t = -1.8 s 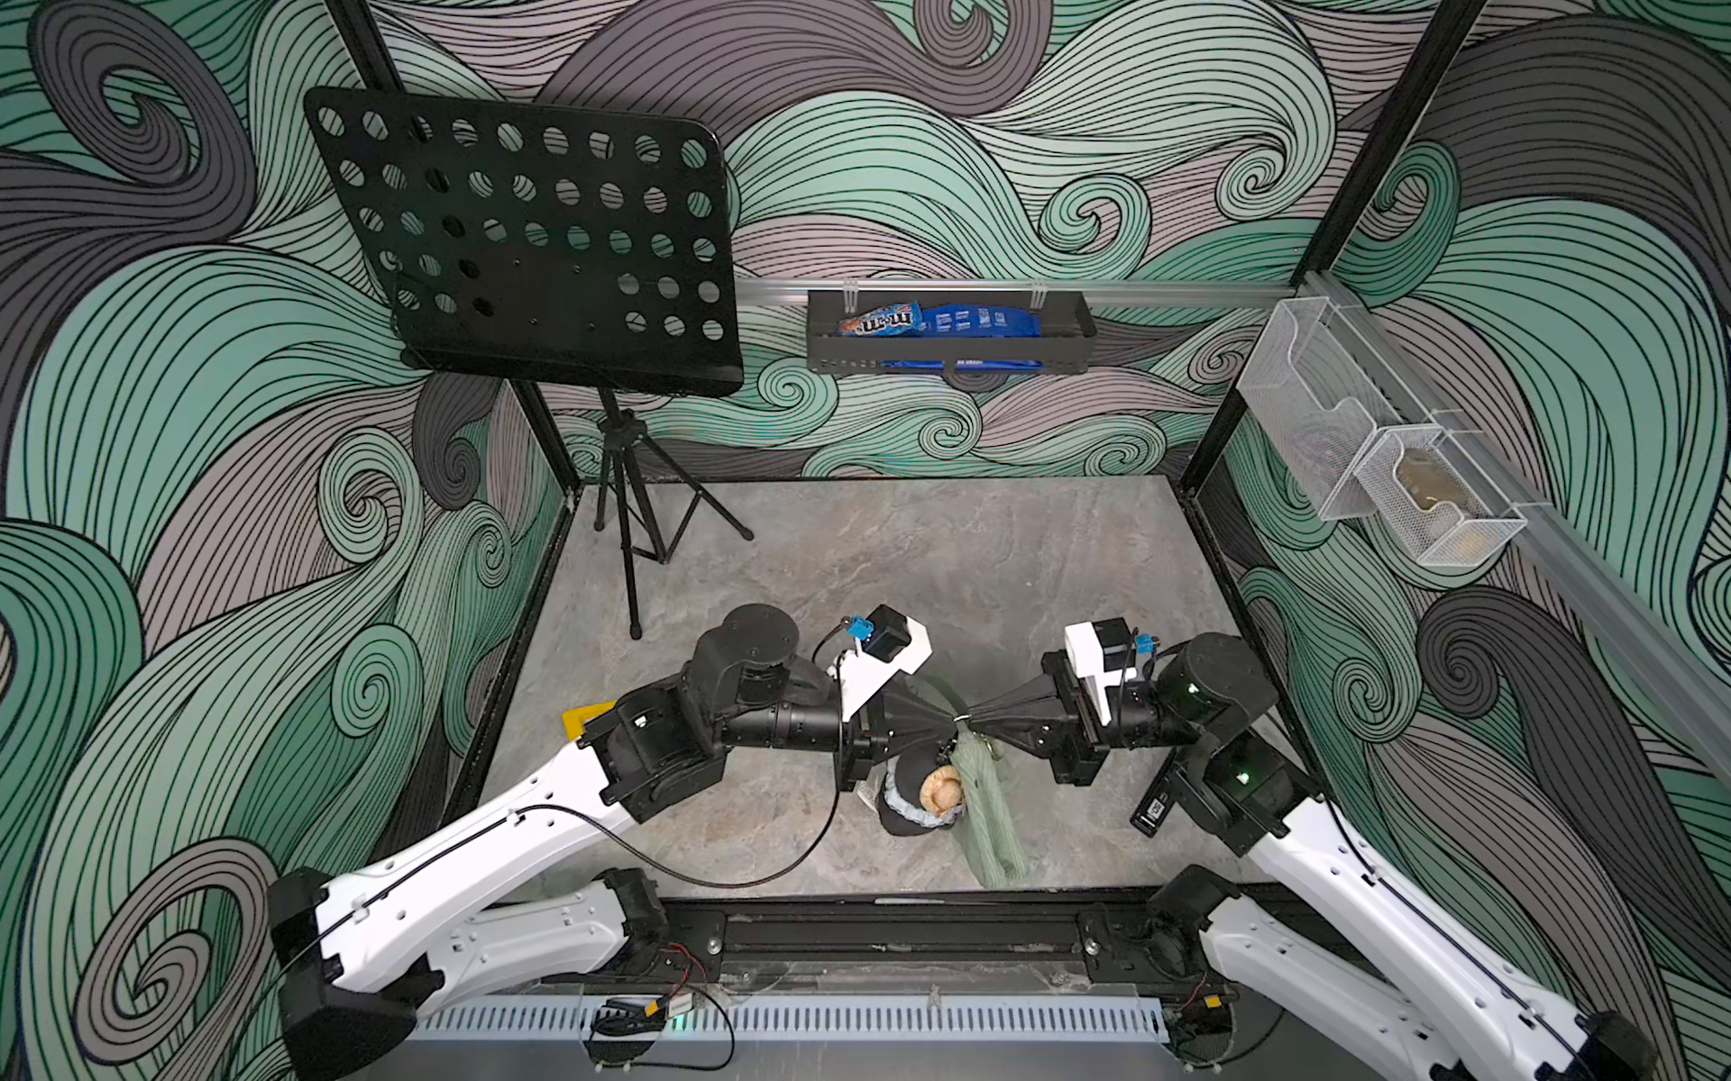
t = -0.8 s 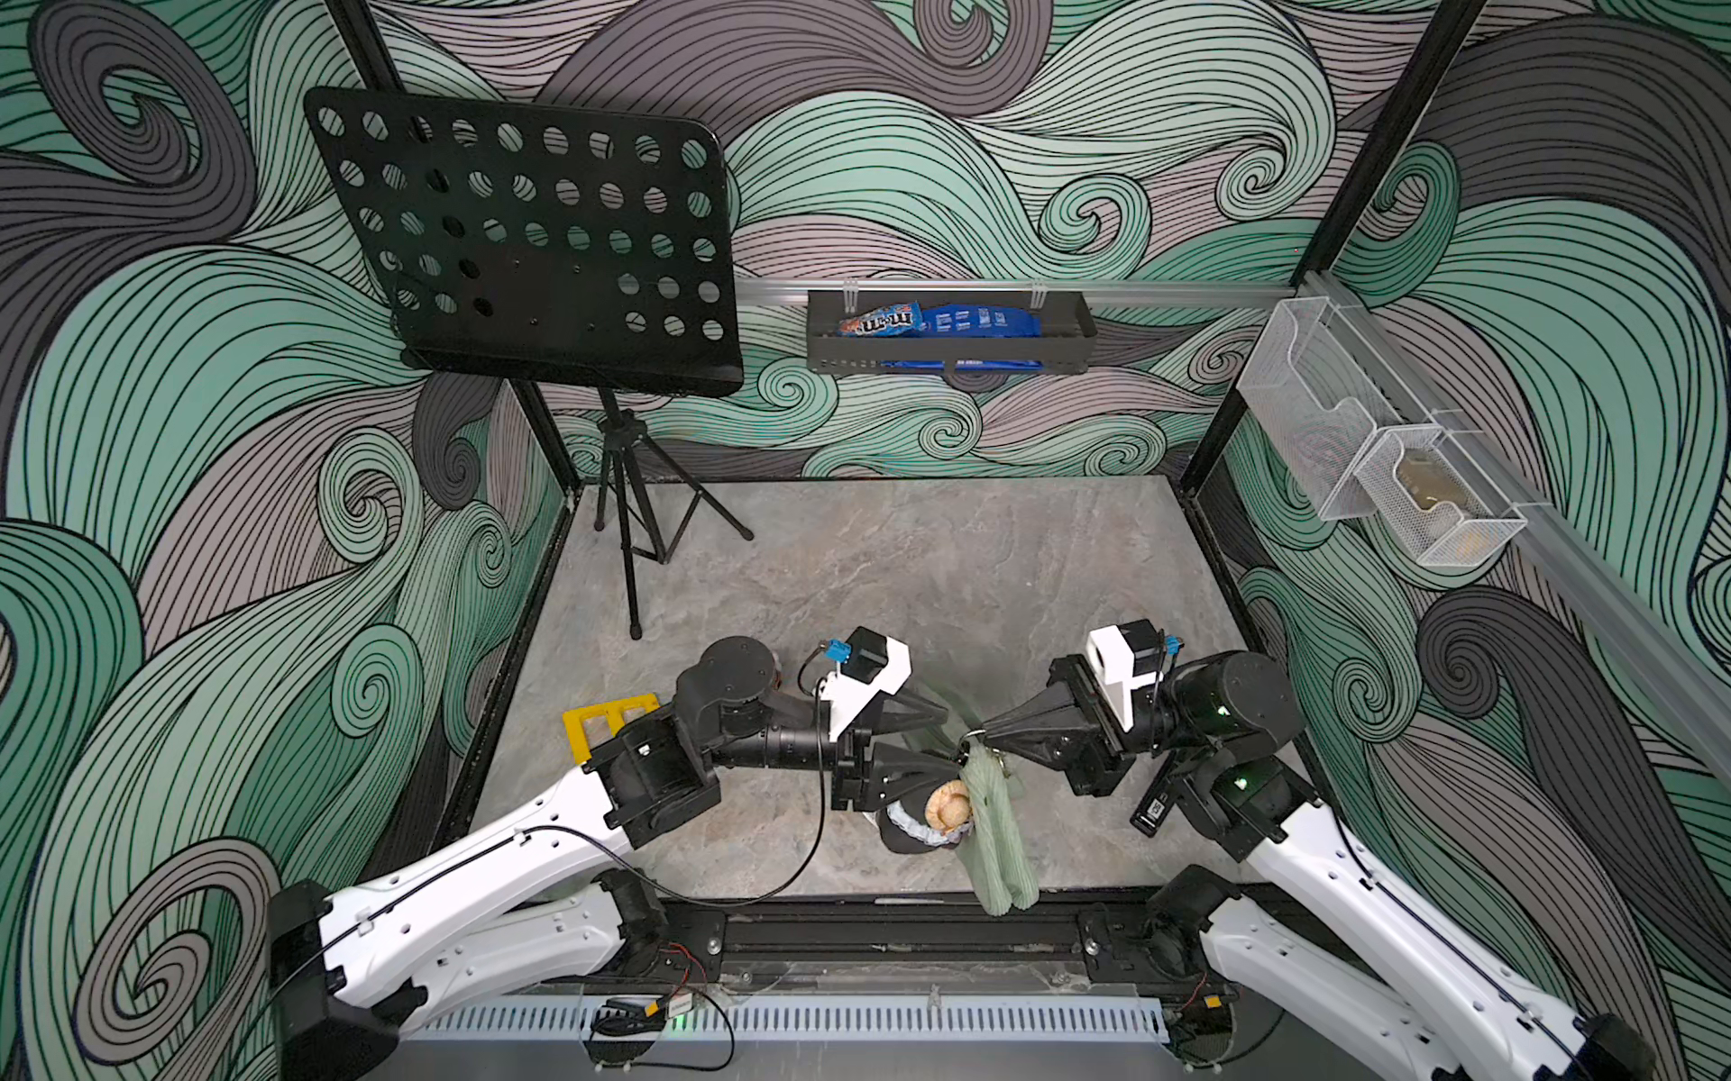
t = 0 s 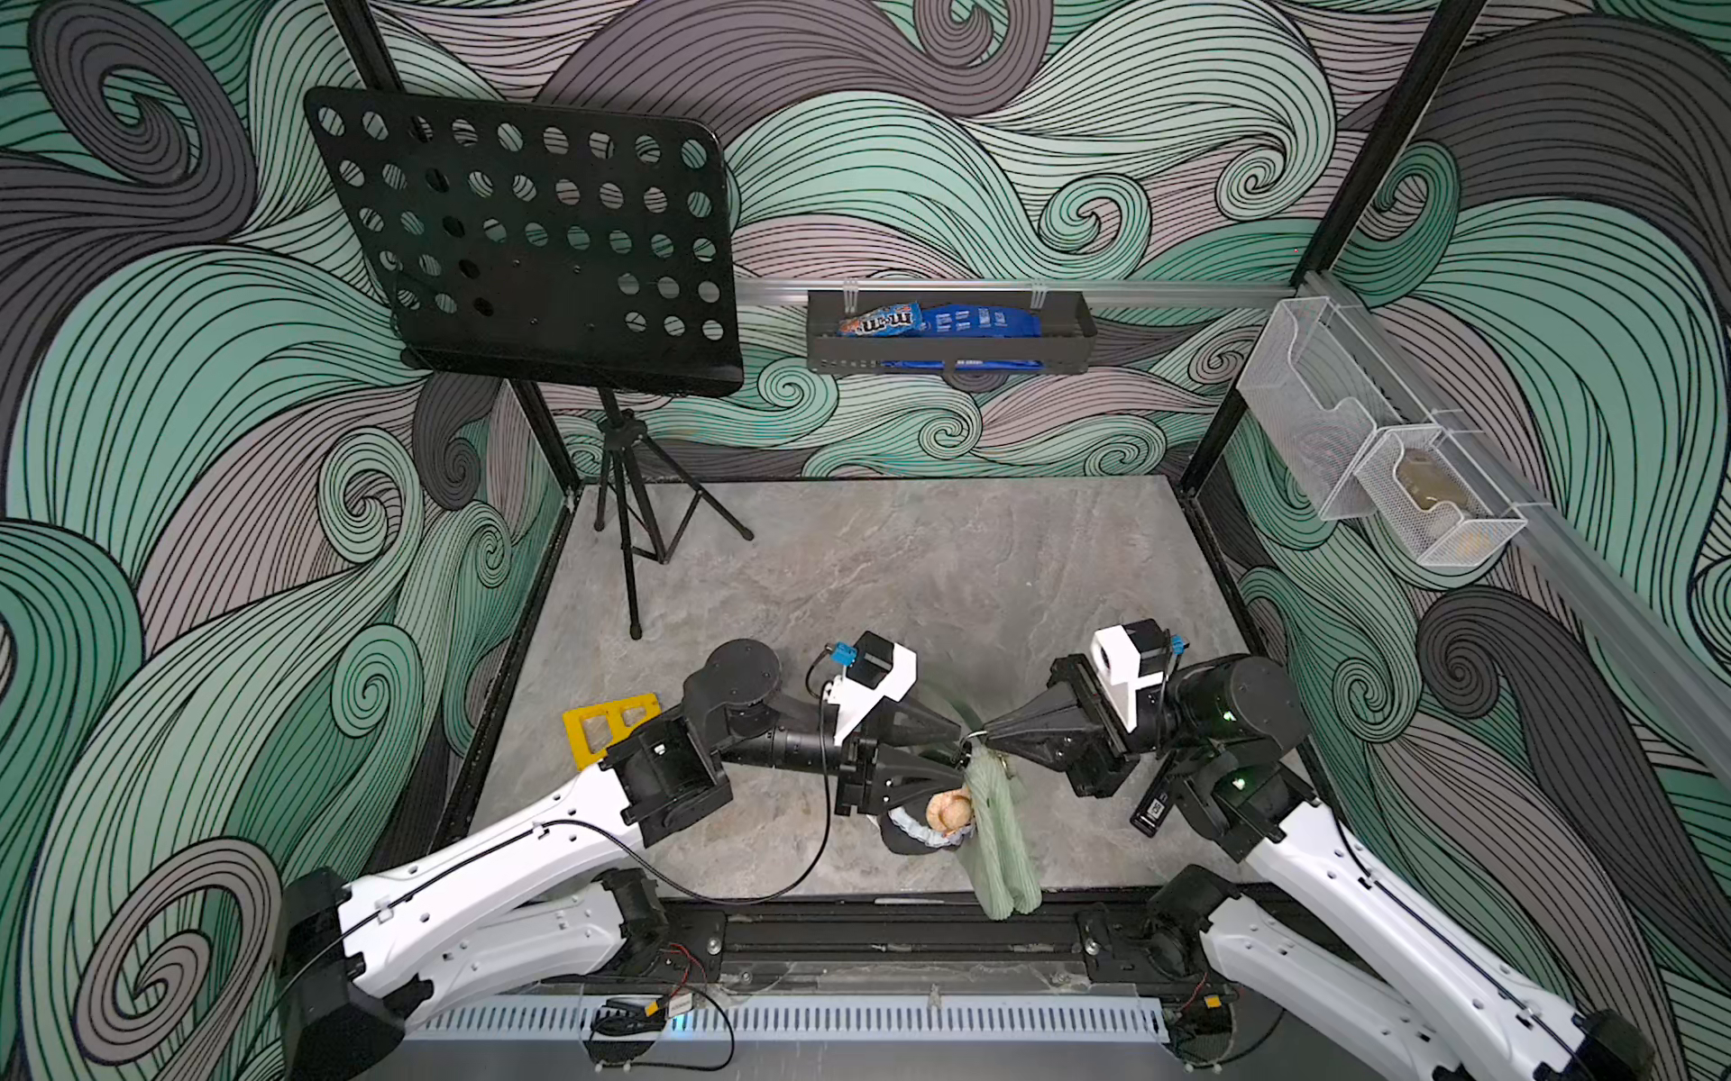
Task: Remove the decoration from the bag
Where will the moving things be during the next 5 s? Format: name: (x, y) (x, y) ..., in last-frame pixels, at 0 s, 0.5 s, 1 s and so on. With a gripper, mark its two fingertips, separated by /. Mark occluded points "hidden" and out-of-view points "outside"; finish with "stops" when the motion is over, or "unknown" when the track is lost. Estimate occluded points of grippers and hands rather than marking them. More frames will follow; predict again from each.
green fabric bag: (993, 811) (993, 811) (993, 811) (993, 810) (993, 811) (982, 811) (972, 807) (961, 811) (940, 824) (950, 798) (966, 795)
plush doll keychain: (928, 811) (928, 811) (928, 810) (928, 807) (929, 799) (924, 789) (916, 782) (910, 770) (907, 747) (910, 753) (877, 800)
robot's left gripper: (959, 736)/(961, 781) (959, 740)/(961, 781) (960, 744)/(961, 785) (960, 751)/(961, 776) (960, 755)/(960, 762) (958, 745)/(959, 751) (953, 736)/(955, 742) (947, 724)/(949, 730) (934, 708)/(936, 714) (920, 695)/(928, 713) (914, 687)/(926, 709)

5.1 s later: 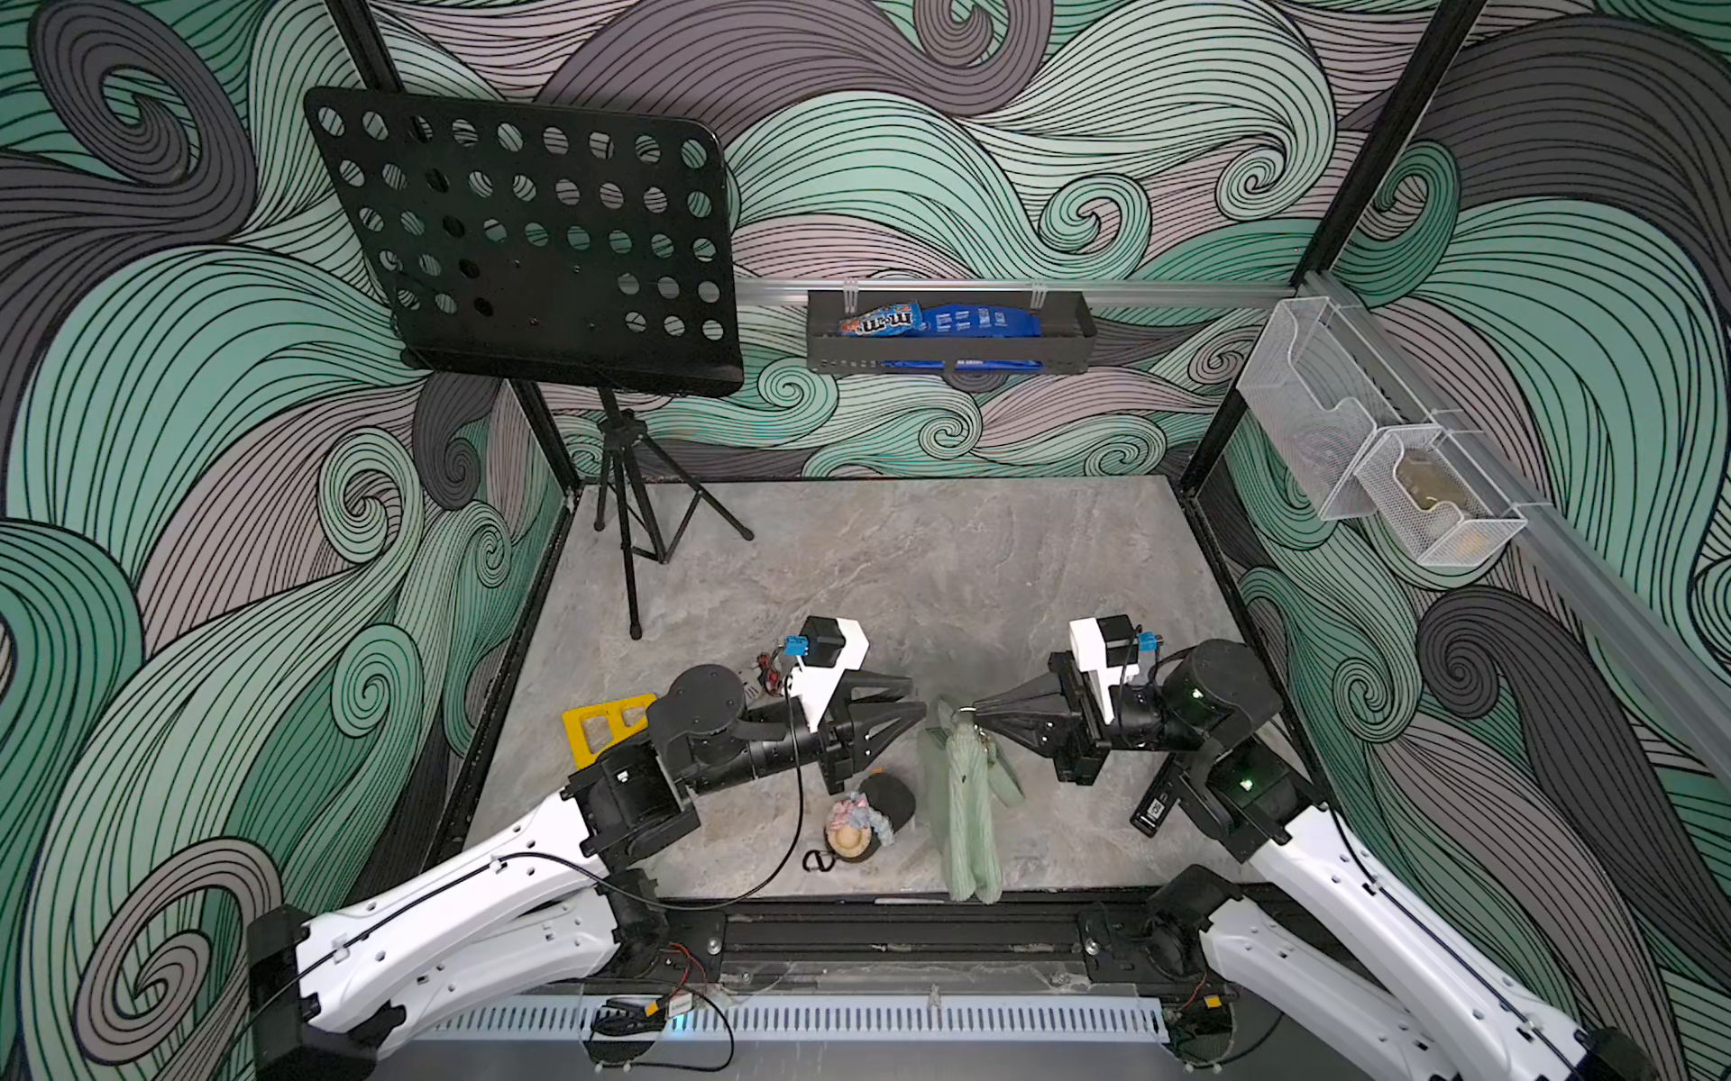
green fabric bag: (971, 800) (951, 760) (980, 726) (986, 708) (998, 685) (1033, 659) (1005, 668) (993, 683) (993, 696) stops
plush doll keychain: (863, 819) (840, 796) (843, 790) (841, 794) (849, 759) (839, 711) stops
robot's left gripper: (912, 686)/(924, 709) (898, 703)/(911, 722) (861, 792)/(876, 808) (836, 834)/(858, 848) (856, 760)/(887, 773) (868, 718)/(895, 727) (832, 700)/(862, 713) (811, 691)/(842, 705) (784, 687)/(820, 696) (755, 669)/(799, 672) (683, 616)/(740, 610)
robot's right gripper: (974, 713)/(974, 712) (981, 690)/(981, 689) (1007, 640)/(1008, 639) (1020, 629)/(1020, 628) (1035, 608)/(1035, 607) (1078, 580)/(1079, 580) (1022, 591)/(1023, 591) (958, 581)/(958, 581) (938, 600)/(939, 599) (933, 606)/(940, 603) (983, 591)/(1025, 576)

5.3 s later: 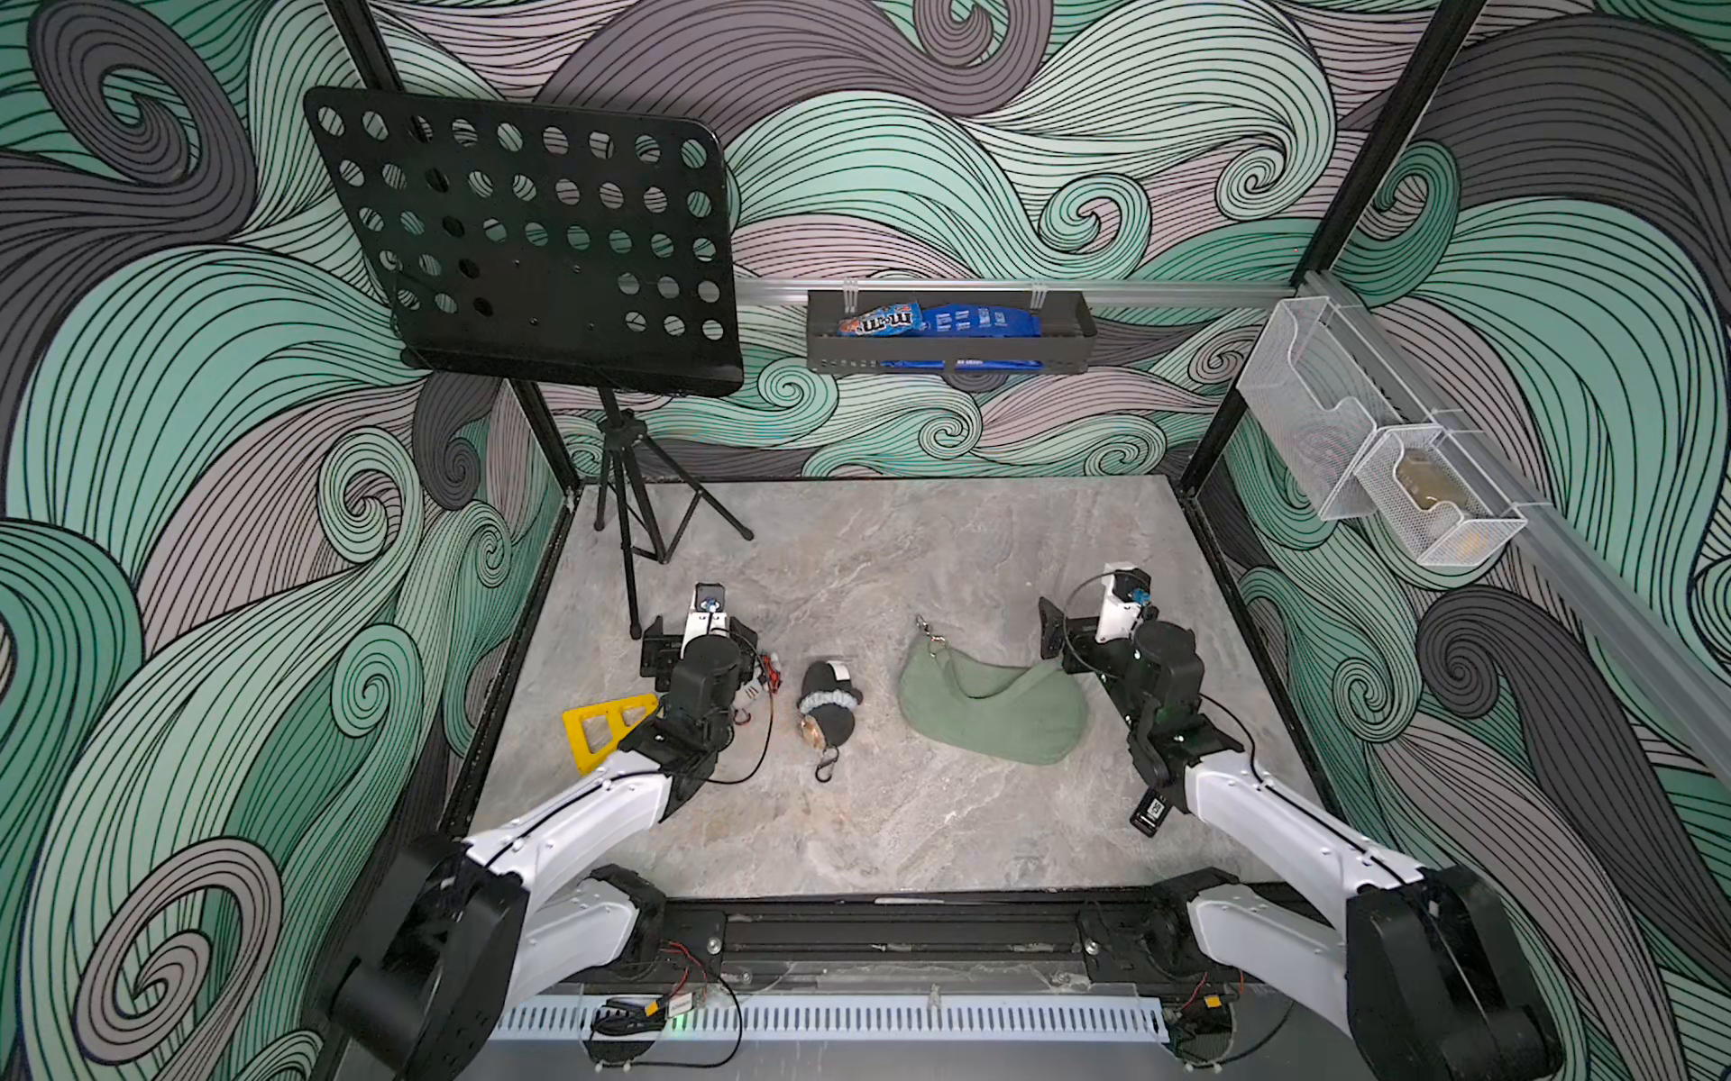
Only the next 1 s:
robot's right gripper: (1040, 601)/(1105, 594) (1076, 624)/(1144, 624) (1079, 616)/(1147, 616)

